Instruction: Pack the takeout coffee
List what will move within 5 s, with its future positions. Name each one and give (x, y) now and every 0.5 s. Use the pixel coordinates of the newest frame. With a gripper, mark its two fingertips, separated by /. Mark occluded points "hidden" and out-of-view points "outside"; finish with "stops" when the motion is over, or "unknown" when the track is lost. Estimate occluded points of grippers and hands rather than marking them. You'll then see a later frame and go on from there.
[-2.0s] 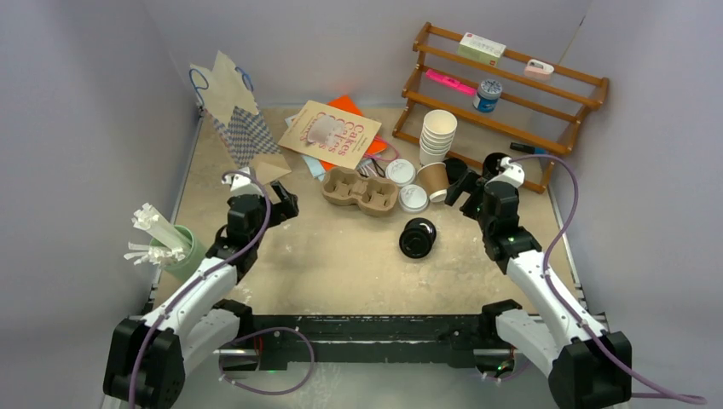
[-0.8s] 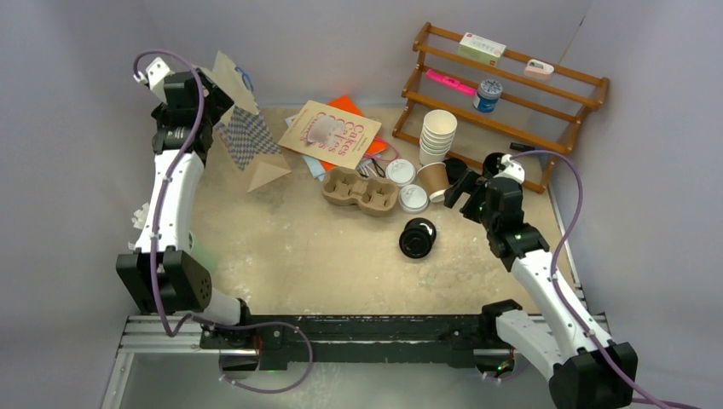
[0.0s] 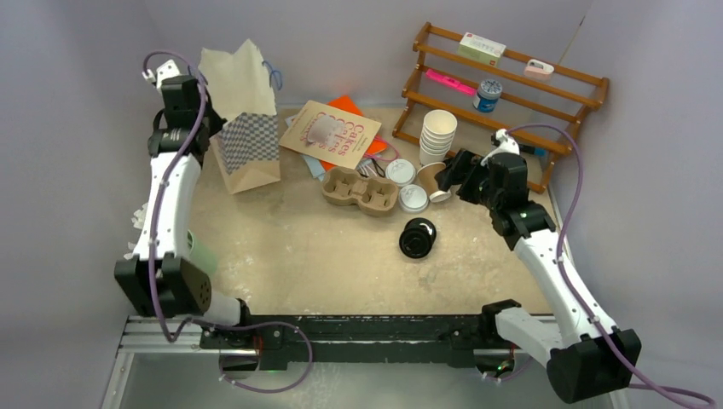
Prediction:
blue checkered paper bag: (242, 119) (274, 133) (282, 150) (271, 148) (266, 171) (258, 166) (256, 167) (249, 159) stops
robot's left gripper: (213, 120)/(214, 119) (237, 148)/(238, 148) (240, 166)/(241, 166) (231, 166)/(232, 166) (233, 180)/(234, 179) (225, 162)/(233, 157) (218, 130)/(250, 121) (360, 160)/(383, 172) (392, 192)/(405, 201) (388, 193)/(401, 200) (385, 192)/(399, 199)
robot's right gripper: (437, 176)/(465, 185) (390, 168)/(417, 170) (338, 153)/(364, 152) (316, 159)/(345, 157) (363, 168)/(391, 169) (386, 186)/(406, 188) (401, 188)/(420, 191) (419, 199)/(434, 205) (417, 210)/(427, 216) (410, 205)/(419, 210) (408, 205)/(417, 211)

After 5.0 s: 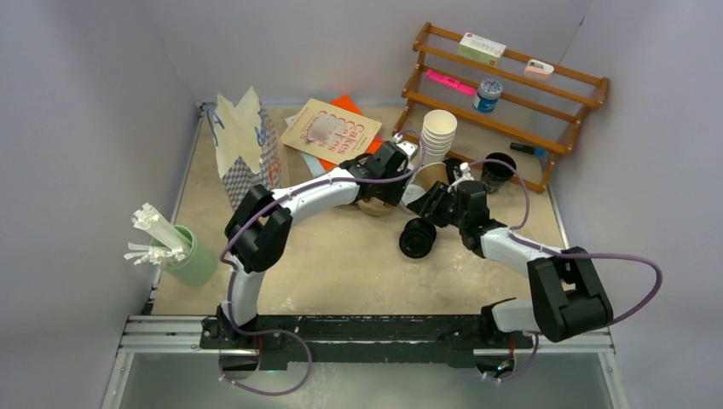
brown pulp cup carrier: (359, 191) (359, 190) (358, 188) (356, 186) (355, 188) (355, 188) (354, 186) (351, 184) (343, 178) (329, 180) (315, 216)
robot's left gripper: (385, 192)/(399, 199) (388, 195)/(398, 200) (390, 194)/(396, 197) (387, 190)/(393, 193) (388, 193)/(395, 196) (382, 190)/(396, 197) (377, 192)/(390, 199) (378, 193)/(391, 202) (376, 181)/(379, 183) (368, 173)/(372, 175) (349, 229)/(352, 231)
robot's right gripper: (408, 205)/(417, 210) (406, 205)/(415, 210) (402, 201)/(412, 207) (396, 194)/(407, 202) (394, 194)/(403, 202) (392, 197)/(400, 204) (390, 192)/(397, 199) (387, 184)/(395, 190) (389, 176)/(400, 182) (394, 178)/(409, 184) (372, 174)/(390, 173)

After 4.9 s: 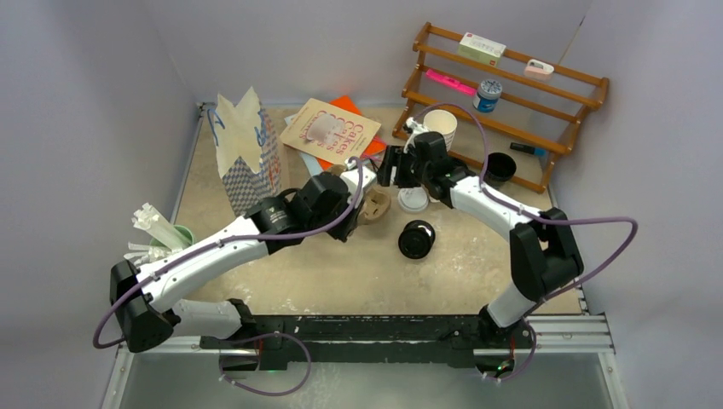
brown pulp cup carrier: (315, 211) (315, 235) (321, 248) stops
brown pulp cup carrier: (355, 194) (355, 194) (355, 194) (376, 200) (411, 210) (457, 220) (496, 236) stops
robot's left gripper: (353, 221)/(356, 224) (336, 246)/(347, 254) (335, 232)/(358, 246) (314, 225)/(340, 235) (303, 227)/(330, 234) (303, 230)/(330, 235) (299, 234)/(332, 238) (299, 252)/(329, 253) (285, 212)/(319, 213) (232, 165)/(273, 163) (192, 146)/(232, 134)
robot's right gripper: (375, 177)/(394, 178) (365, 185)/(382, 178) (365, 196)/(380, 189) (377, 196)/(381, 194) (408, 203)/(413, 203) (466, 236)/(470, 239) (495, 233)/(512, 259) (461, 200)/(487, 214) (361, 242)/(385, 228) (316, 234)/(348, 226) (313, 240)/(344, 253)

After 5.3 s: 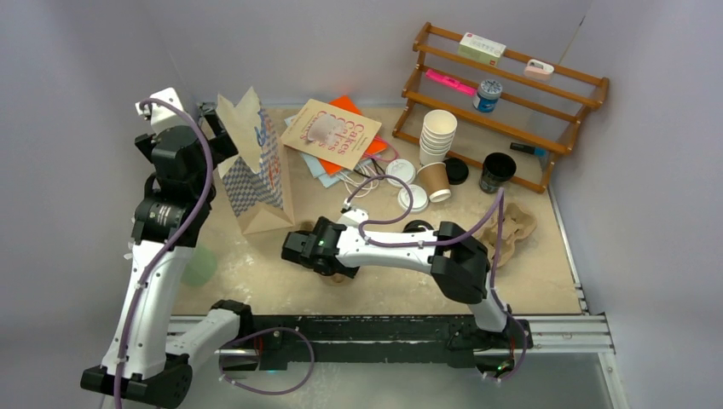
blue checkered paper bag: (253, 165) (253, 165) (253, 165) (253, 165) (253, 165) (253, 165) (255, 167) (277, 177) (318, 201) (349, 241) (346, 249)
brown pulp cup carrier: (323, 253) (323, 252) (324, 251) (332, 246) (347, 236) (367, 218) (374, 209) (386, 192) (402, 167) (404, 166) (383, 180)
robot's left gripper: (177, 147)/(218, 131) (176, 148)/(217, 131) (182, 148)/(224, 132) (183, 147)/(225, 132) (193, 147)/(234, 134) (200, 152)/(240, 141) (208, 157)/(238, 148) (259, 153)/(261, 153) (304, 180)/(305, 181) (314, 193)/(322, 199) (309, 177)/(324, 194)
robot's right gripper: (322, 246)/(350, 260) (318, 243)/(343, 256) (319, 242)/(336, 251) (321, 242)/(333, 248) (341, 224)/(354, 230) (371, 206)/(385, 209) (371, 200)/(385, 197) (389, 179)/(403, 176) (409, 156)/(424, 153) (404, 159)/(417, 153) (390, 168)/(402, 160)

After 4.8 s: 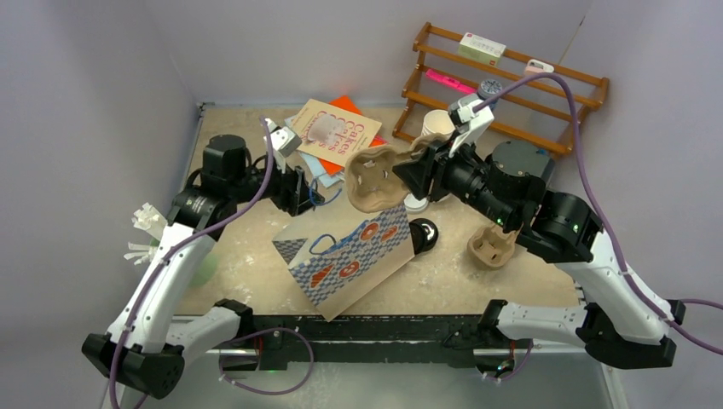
blue checkered paper bag: (346, 249) (346, 249) (340, 244) (330, 231) (327, 229) (328, 227) (329, 226) (330, 227) (332, 229) stops
brown pulp cup carrier: (395, 173) (363, 190) (318, 217) (315, 226) (318, 225) (337, 212) (340, 204) stops
robot's left gripper: (310, 183)/(324, 198) (312, 179)/(325, 194) (319, 184)/(320, 184) (318, 180)/(319, 181) (314, 177)/(315, 177) (302, 173)/(308, 176) (279, 183)/(301, 190) (265, 192)/(292, 199) (260, 200)/(287, 208) stops
robot's right gripper: (396, 164)/(408, 157) (366, 180)/(375, 170) (317, 206)/(321, 197) (310, 214)/(312, 204) (316, 216)/(322, 210) (336, 202)/(346, 199) (339, 197)/(348, 196) (346, 189)/(356, 189) (341, 191)/(353, 189) (341, 199)/(353, 195) (341, 191)/(353, 187)

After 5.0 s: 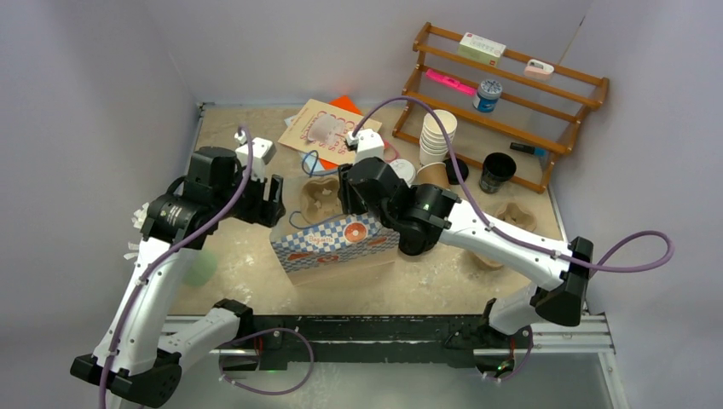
blue checkered paper bag: (336, 229) (336, 228) (336, 227) (334, 228) (335, 225) (337, 220) (339, 215) stops
brown pulp cup carrier: (338, 199) (338, 195) (340, 206) (338, 211) (339, 210) (340, 209) (341, 213) (341, 216) (340, 218) stops
robot's left gripper: (259, 201)/(284, 210) (265, 212)/(288, 221) (260, 206)/(284, 215) (269, 182)/(289, 190) (293, 196)/(304, 203) (302, 217)/(312, 225) (306, 217)/(316, 228) (277, 169)/(300, 182) (301, 169)/(310, 174) (301, 163)/(302, 164) (295, 162)/(297, 163)
robot's right gripper: (341, 191)/(353, 188) (339, 186)/(351, 183) (341, 200)/(353, 196) (337, 211)/(348, 207) (339, 197)/(351, 194) (332, 195)/(344, 193) (342, 212)/(353, 209) (342, 218)/(352, 213) (340, 221)/(350, 216) (338, 226)/(348, 221) (339, 239)/(348, 233)

